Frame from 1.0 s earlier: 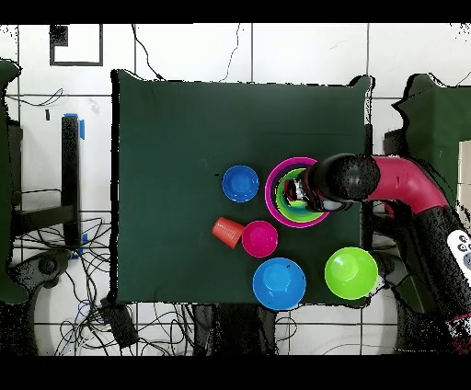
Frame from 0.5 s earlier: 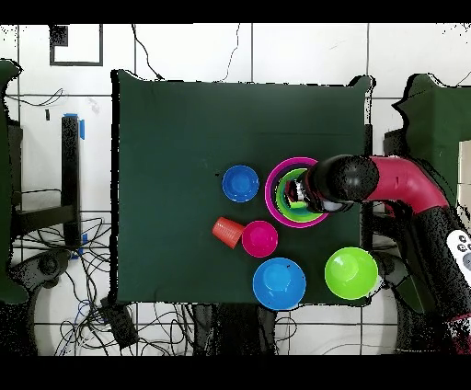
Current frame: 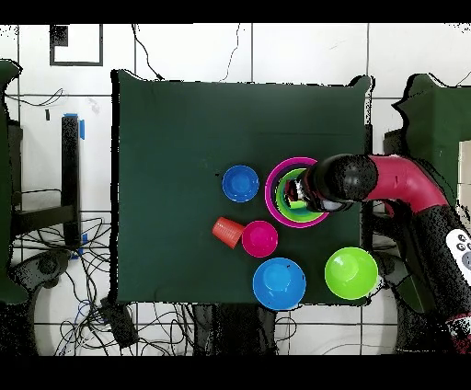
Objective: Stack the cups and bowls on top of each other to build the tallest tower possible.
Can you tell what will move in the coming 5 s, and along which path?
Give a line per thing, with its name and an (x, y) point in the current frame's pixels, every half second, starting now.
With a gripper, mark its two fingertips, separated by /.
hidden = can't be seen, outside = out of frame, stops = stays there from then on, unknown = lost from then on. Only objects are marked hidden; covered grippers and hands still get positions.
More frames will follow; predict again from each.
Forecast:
gripper: (292, 192)/(305, 190) (291, 185)/(304, 182) (289, 179)/(302, 176) (287, 175)/(299, 171) (284, 182)/(296, 177) (287, 193)/(298, 188) (292, 188)/(303, 183) (296, 178)/(308, 173) (304, 173)/(316, 168) (312, 173)/(325, 167) (318, 177)/(331, 171)

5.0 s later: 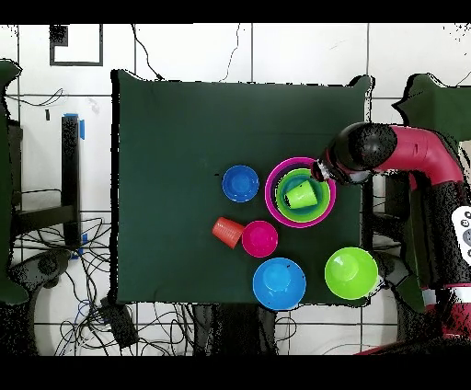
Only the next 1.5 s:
gripper: (318, 177)/(331, 172) (319, 181)/(332, 176) (318, 190)/(331, 185) (314, 204)/(326, 198)

